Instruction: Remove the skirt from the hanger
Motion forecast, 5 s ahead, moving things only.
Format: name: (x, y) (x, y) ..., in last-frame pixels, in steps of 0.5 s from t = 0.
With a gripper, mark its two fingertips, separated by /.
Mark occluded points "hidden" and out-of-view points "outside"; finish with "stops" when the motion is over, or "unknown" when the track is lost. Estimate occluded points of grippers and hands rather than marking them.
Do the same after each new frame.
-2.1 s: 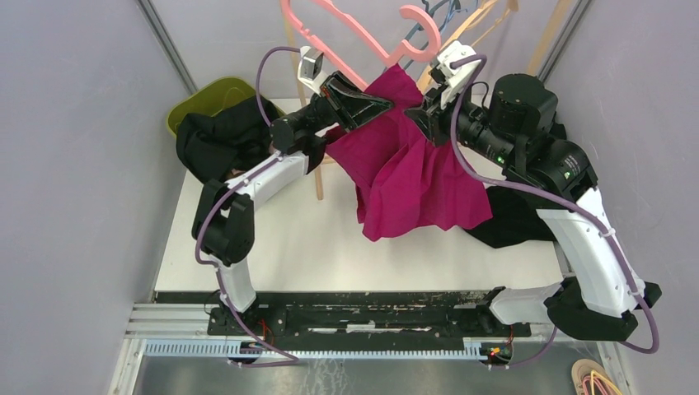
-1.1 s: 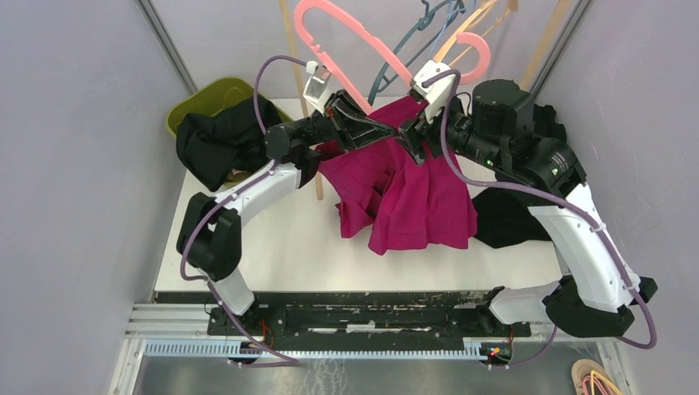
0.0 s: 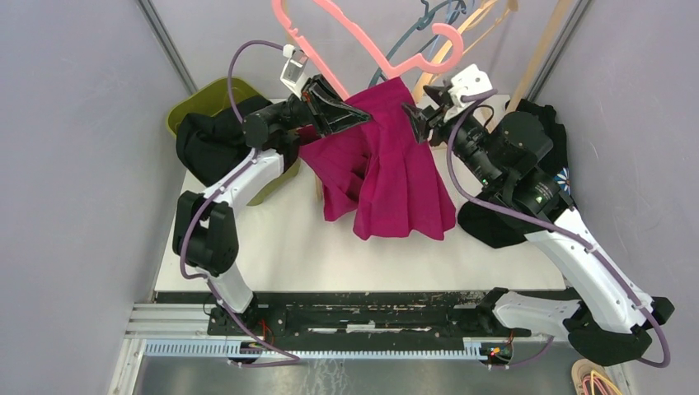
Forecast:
magenta skirt: (379, 163) (376, 165) (376, 167) (374, 171) (374, 172) (374, 176) (374, 176) (375, 173) (375, 164) stops
pink plastic hanger: (358, 76) (355, 77) (353, 80) (352, 84) (350, 88) (350, 92) (351, 92) (356, 88) (358, 76) stops
robot's right gripper: (402, 102)/(422, 88) (420, 83)/(438, 72) (410, 95)/(424, 87) (394, 82)/(405, 72) (387, 87)/(396, 76) (392, 98)/(400, 86) (389, 98)/(398, 84) (411, 115)/(422, 103) (411, 119)/(423, 108) (391, 88)/(402, 77) (389, 74)/(399, 64)

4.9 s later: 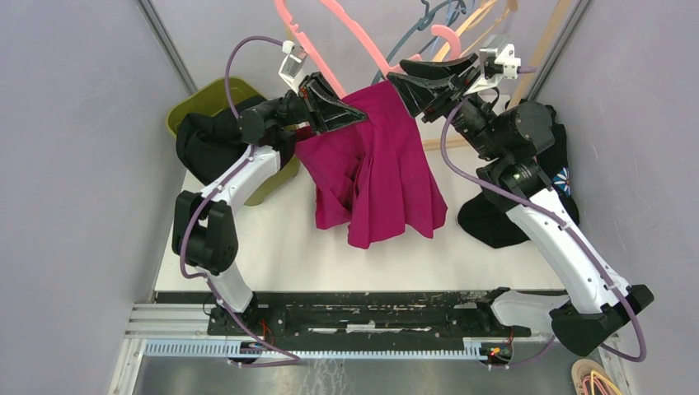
magenta skirt: (374, 166) (374, 166) (372, 168) (371, 169) (371, 168) (370, 170) (371, 174) (382, 177) (393, 181) (399, 186) (409, 198)
pink plastic hanger: (357, 76) (357, 76) (355, 78) (355, 79) (355, 79) (356, 81) (361, 86) (369, 90) (369, 95) (369, 106) (368, 116)
robot's left gripper: (368, 111)/(368, 113) (367, 112)/(367, 113) (365, 115)/(365, 116) (365, 115)/(365, 117) (365, 116)/(365, 117) (364, 116)/(364, 118) (365, 120)/(365, 122) (374, 118)/(374, 119) (369, 125)/(369, 126) (358, 122)/(357, 128) (317, 129)/(316, 143)
robot's right gripper: (390, 72)/(401, 62) (382, 74)/(391, 66) (376, 56)/(376, 56) (395, 50)/(395, 50) (384, 104)/(402, 87) (378, 118)/(393, 103) (381, 135)/(383, 134) (397, 143)/(399, 141) (399, 151)/(401, 149) (404, 154)/(406, 152) (406, 162)/(408, 159)

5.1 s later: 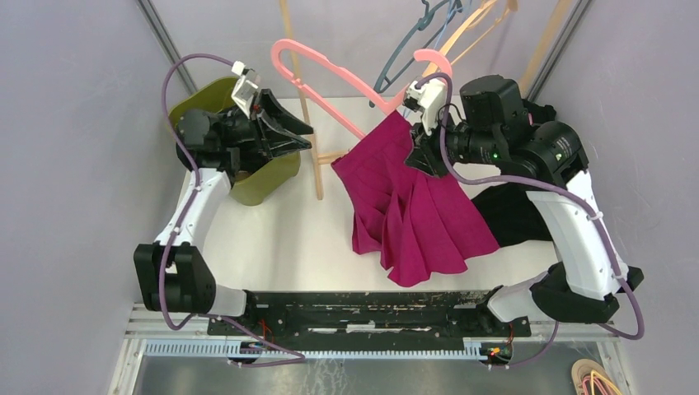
magenta skirt: (411, 200) (408, 198) (407, 200) (400, 208) (383, 211) (377, 208) (374, 209) (372, 210) stops
pink plastic hanger: (368, 118) (365, 116) (360, 122) (345, 135) (322, 143) (313, 147) (306, 149) (300, 151) stops
robot's left gripper: (313, 129)/(312, 143) (279, 57)/(281, 67) (250, 83)/(260, 83) (253, 96)/(266, 99) (226, 107)/(244, 114) (263, 126)/(279, 140) (301, 156)/(311, 180) (311, 176)/(318, 199) (314, 171)/(323, 194) (315, 163)/(327, 187) (299, 155)/(316, 177)
robot's right gripper: (405, 161)/(407, 159) (401, 155)/(402, 153) (403, 160)/(405, 157) (382, 167)/(384, 165) (372, 171)/(374, 168) (360, 172)/(361, 169) (353, 174)/(354, 172) (349, 175)/(350, 172) stops

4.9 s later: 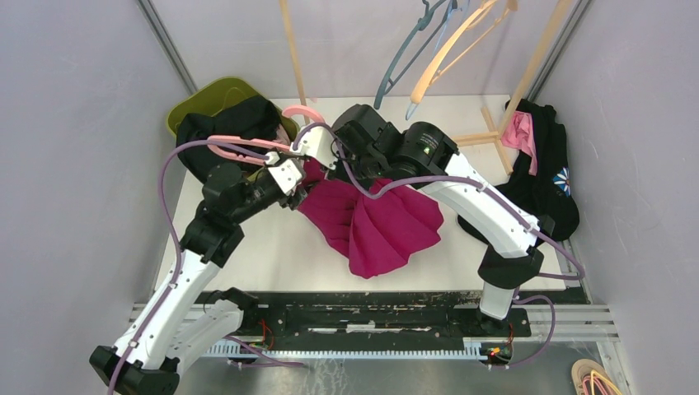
magenta skirt: (371, 214) (372, 214) (384, 215) (390, 221) (387, 222) (381, 218) (375, 217) (364, 208) (373, 214) stops
pink plastic hanger: (295, 156) (305, 149) (310, 151) (303, 166) (303, 174) (303, 168) (306, 164) (300, 170) (294, 175) stops
robot's left gripper: (301, 156)/(317, 179) (306, 141)/(324, 167) (332, 150)/(344, 178) (351, 184)/(354, 202) (356, 192)/(356, 192) (351, 178)/(351, 178) (349, 171)/(349, 171) (343, 179)/(343, 179) (345, 197)/(345, 197) stops
robot's right gripper: (345, 178)/(346, 175) (345, 176)/(346, 173) (352, 173)/(353, 171) (352, 184)/(353, 181) (354, 187)/(355, 184) (361, 175)/(366, 162) (368, 176)/(376, 156) (369, 139)/(379, 121) (342, 132)/(350, 117) (325, 143)/(332, 127) (314, 141)/(322, 123)

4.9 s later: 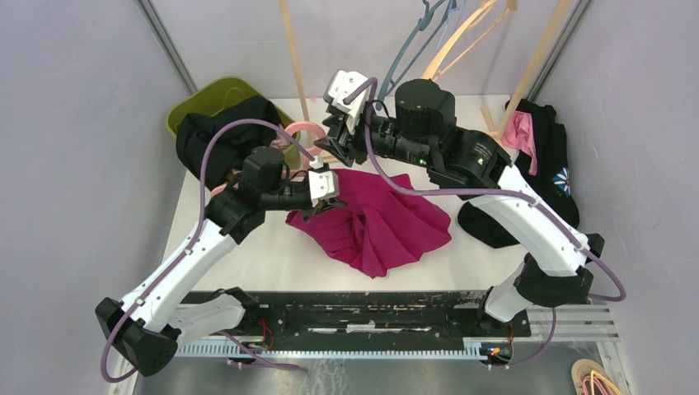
pink plastic hanger: (295, 179) (294, 178) (295, 177) (298, 171) (303, 160) (308, 151) stops
robot's left gripper: (347, 202)/(347, 202) (347, 202)/(347, 202) (346, 201)/(346, 201) (347, 194)/(347, 195) (348, 163)/(355, 188) (353, 175)/(353, 176) (338, 170)/(338, 170) (342, 160)/(348, 174) (346, 165)/(354, 180) (345, 164)/(354, 182) (326, 160)/(344, 179)
robot's right gripper: (315, 141)/(322, 123) (308, 136)/(314, 122) (304, 138)/(304, 138) (303, 129)/(303, 129) (311, 117)/(311, 117) (313, 117)/(313, 117) (312, 108)/(312, 108) stops

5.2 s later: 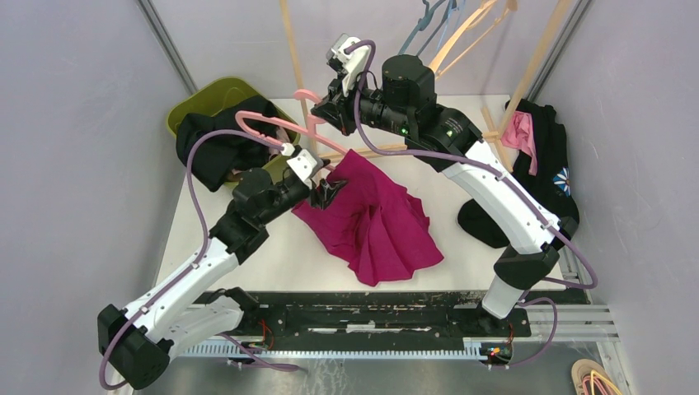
magenta skirt: (369, 218) (373, 224) (376, 230) (351, 194) (288, 119) (205, 85) (215, 95) (238, 114) (241, 122) (246, 123) (258, 123)
pink plastic hanger: (308, 146) (311, 141) (316, 121) (336, 113) (367, 143) (378, 143) (379, 143) (376, 145) (372, 139) (361, 117) (343, 87)
robot's left gripper: (332, 161)/(348, 180) (352, 177)/(352, 177) (382, 199)/(382, 199) (323, 120)/(323, 120) (273, 18)/(273, 18) outside (182, 15)/(182, 15) (267, 104)/(267, 104) (231, 126)/(232, 126) (234, 108)/(253, 108) (241, 102)/(263, 105)
robot's right gripper: (314, 108)/(314, 108) (320, 102)/(320, 102) (310, 72)/(310, 72) (335, 67)/(335, 67) (361, 100)/(361, 100) (381, 101)/(381, 101) (378, 101)/(378, 101) (376, 106)/(376, 106) (373, 95)/(373, 95) (365, 78)/(365, 78) (346, 38)/(346, 38)

